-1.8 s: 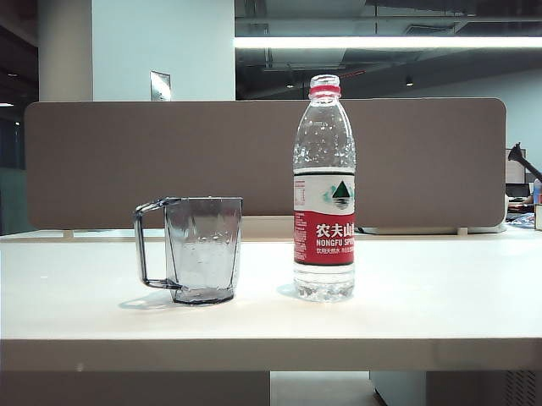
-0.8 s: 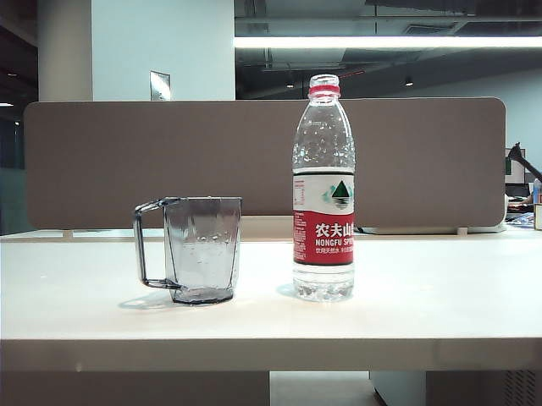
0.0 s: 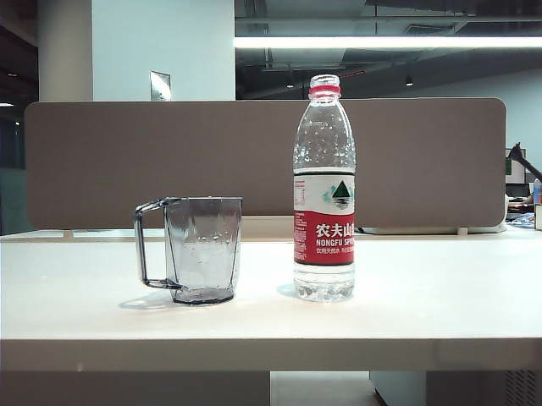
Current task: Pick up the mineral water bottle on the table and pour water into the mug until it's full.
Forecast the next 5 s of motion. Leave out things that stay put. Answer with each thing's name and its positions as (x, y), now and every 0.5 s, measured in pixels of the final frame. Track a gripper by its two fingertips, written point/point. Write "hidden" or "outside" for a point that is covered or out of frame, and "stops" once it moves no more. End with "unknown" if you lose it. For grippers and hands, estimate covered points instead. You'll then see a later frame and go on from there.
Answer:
robot's right gripper: outside outside outside outside outside outside outside (485, 134)/(485, 134) (487, 186)/(487, 186) (443, 204)/(451, 205) (409, 203)/(453, 211)

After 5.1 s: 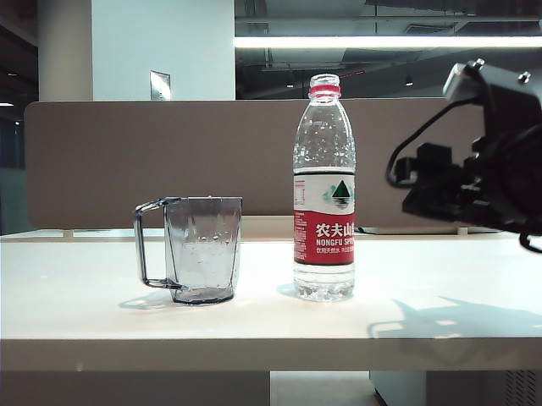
clear water bottle with red and white label: (324, 191) (324, 191) (324, 191) (323, 191) (328, 191) (338, 191) (333, 190) (320, 188) (307, 190) (313, 191) (321, 191)
robot's right gripper: (404, 208)/(448, 215) (335, 226)/(399, 233) (305, 204)/(367, 213) (278, 218)/(338, 226) (291, 218)/(342, 224) (306, 218)/(350, 224) (307, 224)/(343, 224) (302, 226)/(335, 220) (299, 230)/(328, 214) (317, 226)/(338, 200) (334, 225)/(347, 193)

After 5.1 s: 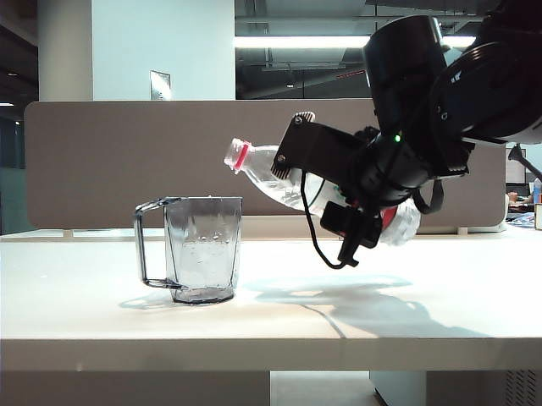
clear water bottle with red and white label: (323, 191) (319, 172) (320, 168) (321, 168) (324, 169) (324, 162) (324, 158) (324, 155) (322, 148) (322, 148) (322, 165)
robot's right gripper: (334, 220)/(346, 188) (337, 200)/(343, 164) (339, 193)/(340, 157) (341, 185)/(340, 149) (344, 183)/(341, 147) (344, 177)/(341, 140) (345, 171)/(341, 134) (345, 167)/(341, 131) (343, 159)/(343, 122) (329, 166)/(355, 141) (302, 187)/(332, 187)

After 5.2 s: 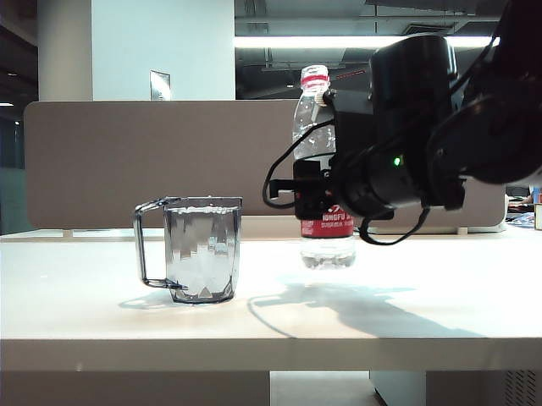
clear water bottle with red and white label: (323, 170) (310, 189) (304, 191) stops
robot's right gripper: (300, 202)/(330, 203) (281, 219)/(312, 222) (266, 240)/(321, 243) (313, 239)/(371, 243) (410, 228)/(410, 228) (425, 195)/(425, 195) (485, 262)/(485, 262) outside outside stops

